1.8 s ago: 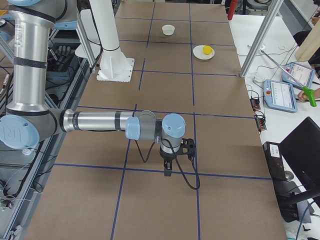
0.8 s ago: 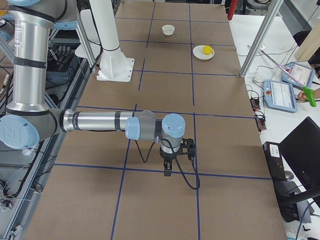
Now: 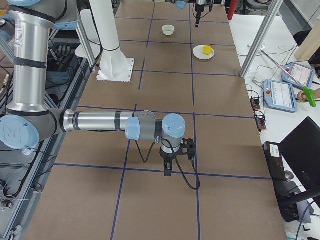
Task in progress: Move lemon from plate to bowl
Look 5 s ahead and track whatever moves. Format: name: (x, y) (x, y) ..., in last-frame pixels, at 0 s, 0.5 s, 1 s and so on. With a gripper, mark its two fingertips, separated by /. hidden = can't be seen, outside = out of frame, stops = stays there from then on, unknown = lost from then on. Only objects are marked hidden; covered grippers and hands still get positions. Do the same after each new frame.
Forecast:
yellow lemon: (207, 50) (207, 50) (207, 50) (207, 50) (207, 50) (209, 49) (211, 47) (204, 38) (191, 29) (178, 20) (170, 21)
right gripper: (197, 28)/(197, 23) (202, 39)/(202, 35) (207, 49)/(207, 45) (207, 52)/(207, 47) (206, 54)/(207, 49) (208, 53)/(208, 48) (210, 51)/(210, 47) (202, 42)/(202, 38) (189, 33)/(189, 29) (176, 24)/(176, 20) (169, 24)/(169, 21)

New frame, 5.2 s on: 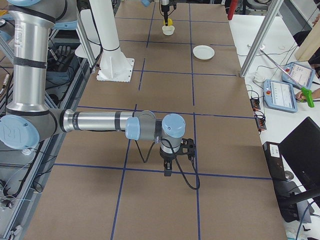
right gripper: (166, 26)/(166, 22) (166, 27)/(166, 23) (166, 26)/(166, 22) (170, 16)/(170, 12) (173, 7)/(173, 4) outside outside outside outside outside outside

